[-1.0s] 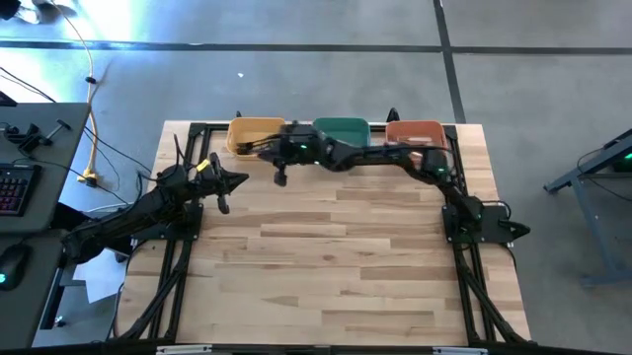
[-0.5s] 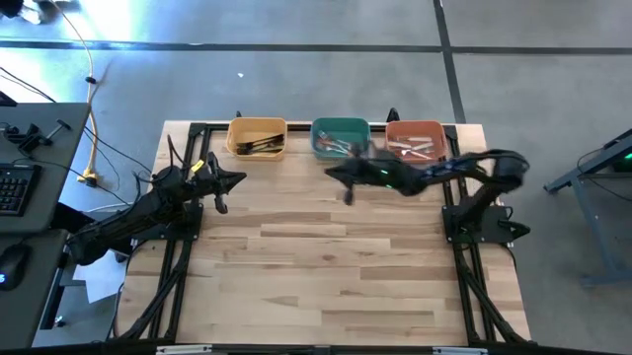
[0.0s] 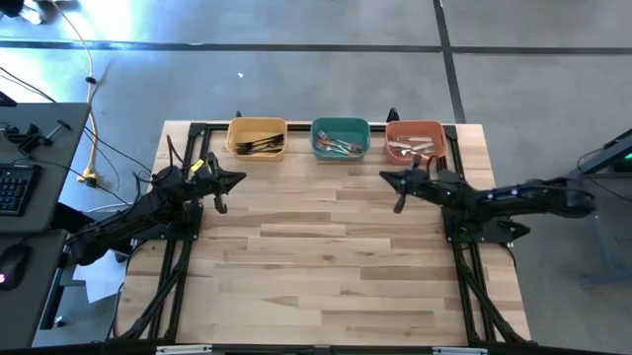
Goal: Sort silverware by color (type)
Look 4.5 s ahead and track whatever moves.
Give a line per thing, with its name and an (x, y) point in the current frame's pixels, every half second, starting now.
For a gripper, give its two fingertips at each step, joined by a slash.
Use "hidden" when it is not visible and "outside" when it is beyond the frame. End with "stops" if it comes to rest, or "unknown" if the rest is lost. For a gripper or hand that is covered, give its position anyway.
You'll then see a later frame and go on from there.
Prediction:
robot's right gripper: (378, 173)/(378, 173) (386, 171)/(386, 171) (391, 166)/(391, 166) (401, 163)/(401, 163) stops

